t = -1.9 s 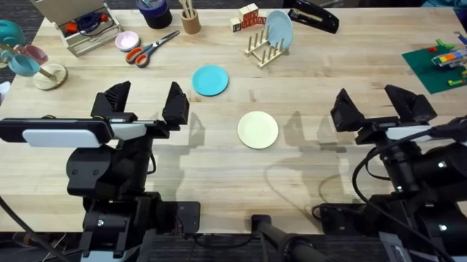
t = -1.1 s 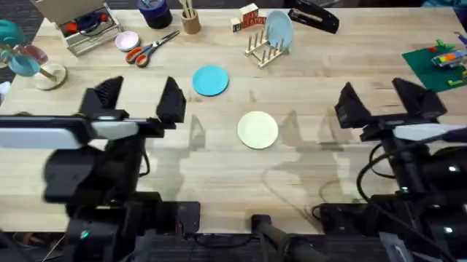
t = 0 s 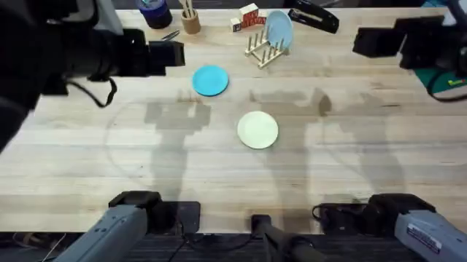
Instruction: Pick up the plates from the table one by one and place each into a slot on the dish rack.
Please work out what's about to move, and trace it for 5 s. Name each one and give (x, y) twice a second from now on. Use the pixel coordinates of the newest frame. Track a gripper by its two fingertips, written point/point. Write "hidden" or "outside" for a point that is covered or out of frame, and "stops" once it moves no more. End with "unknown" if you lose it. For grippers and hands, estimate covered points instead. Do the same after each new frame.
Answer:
robot's left gripper: (127, 55)/(171, 54) (140, 53)/(167, 53) (184, 58)/(184, 58) (195, 59)/(195, 59) (200, 73)/(200, 73) (202, 79)/(202, 79) stops
robot's right gripper: (362, 38)/(409, 36) (355, 41)/(400, 40) (355, 41)/(400, 40) (355, 41)/(400, 40) (355, 41)/(400, 40) (355, 41)/(400, 40) (355, 41)/(400, 40) (355, 38)/(396, 43) (309, 50)/(336, 62) (252, 54)/(276, 65) (221, 68)/(243, 84)

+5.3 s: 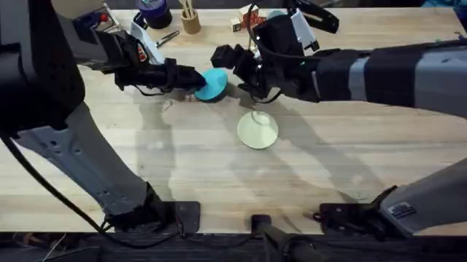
turquoise plate: (211, 84) (211, 84) (210, 84) (208, 84) (222, 77) (260, 56) (292, 27) (297, 5) (296, 0) (290, 7) (283, 15)
robot's left gripper: (203, 80)/(203, 80) (203, 80)/(203, 80) (203, 80)/(203, 80) (202, 79)/(202, 79) (196, 77)/(196, 77) (185, 63)/(185, 63) (194, 73)/(195, 74) (172, 62)/(211, 83) stops
robot's right gripper: (219, 66)/(241, 84) (211, 65)/(230, 84) (213, 74)/(222, 82) (217, 79)/(217, 79) (227, 77)/(227, 77) (270, 51)/(270, 51) (301, 13)/(301, 13) outside outside outside outside

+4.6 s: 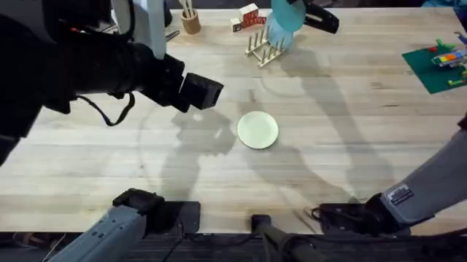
turquoise plate: (288, 9) (282, 16) (277, 24) (277, 29) (276, 32) stops
robot's left gripper: (171, 62)/(211, 83) (171, 62)/(211, 83) (171, 62)/(210, 83) (171, 62)/(210, 83) (171, 62)/(210, 83) (171, 62)/(210, 83) (171, 62)/(210, 83) (172, 62)/(210, 83) (176, 66)/(213, 85) (222, 95)/(222, 95) (238, 109)/(239, 109)
robot's right gripper: outside outside (278, 12)/(278, 12) (276, 19)/(276, 19) (275, 20)/(277, 18) (272, 22)/(280, 16) outside (308, 41)/(345, 22) (311, 79)/(346, 65) (315, 93)/(351, 81) (317, 97)/(354, 85)

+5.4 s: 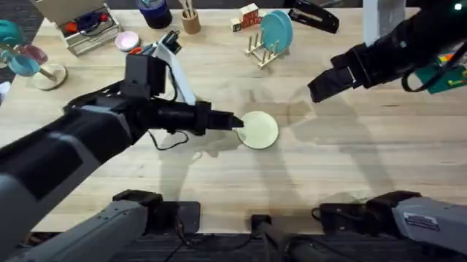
robot's left gripper: (241, 121)/(241, 121) (248, 123)/(248, 123) (247, 129)/(247, 129) (247, 129)/(247, 129) (248, 122)/(248, 122) (251, 112)/(251, 112) (242, 103)/(242, 103) (247, 117)/(247, 117) (250, 121)/(250, 121) stops

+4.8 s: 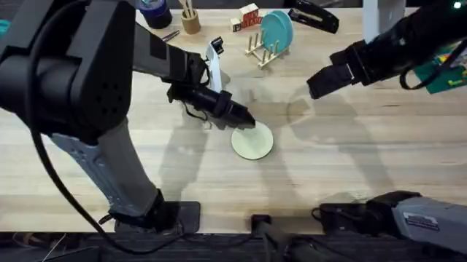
pale yellow plate: (252, 140) (255, 133) (256, 131) (256, 131) (256, 131) (256, 131) (256, 131) (256, 131) (257, 129) stops
robot's left gripper: (254, 121)/(254, 121) (248, 119)/(248, 119) (235, 100)/(235, 100) (233, 103)/(233, 103) (233, 109)/(233, 109) (248, 126)/(248, 126) (246, 130)/(246, 130) (243, 130)/(243, 130) (245, 131)/(245, 131) (247, 134)/(247, 134) (247, 134)/(247, 134)
robot's right gripper: (316, 93)/(352, 81) (316, 94)/(352, 81) (316, 93)/(352, 81) (316, 93)/(352, 81) (316, 93)/(352, 81) (316, 93)/(352, 81) (316, 93)/(352, 81) (316, 93)/(352, 81) (316, 93)/(352, 81) (316, 93)/(352, 81) (305, 90)/(338, 80)

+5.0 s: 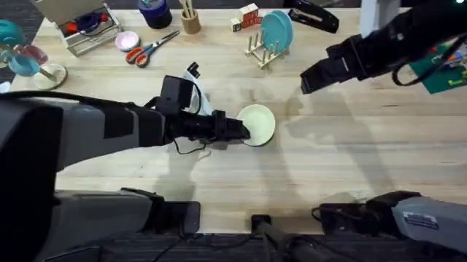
pale yellow plate: (255, 125) (255, 125) (255, 125) (255, 125) (255, 125) (256, 125) (263, 112) (274, 58) (288, 22) (286, 10) (283, 1)
robot's left gripper: (247, 134)/(247, 134) (247, 134)/(247, 134) (247, 134)/(247, 134) (247, 134)/(247, 134) (247, 134)/(247, 134) (248, 135)/(248, 135) (241, 128)/(241, 128) (210, 94)/(210, 94) (178, 65)/(207, 79) (170, 58)/(210, 80) (170, 58)/(210, 80)
robot's right gripper: (307, 89)/(340, 79) (282, 98)/(307, 90) (272, 107)/(291, 100) (258, 115)/(275, 107) (257, 118)/(265, 114) (263, 117)/(263, 117) (271, 107)/(271, 106) (284, 44)/(284, 44) (300, 9)/(300, 9) outside outside

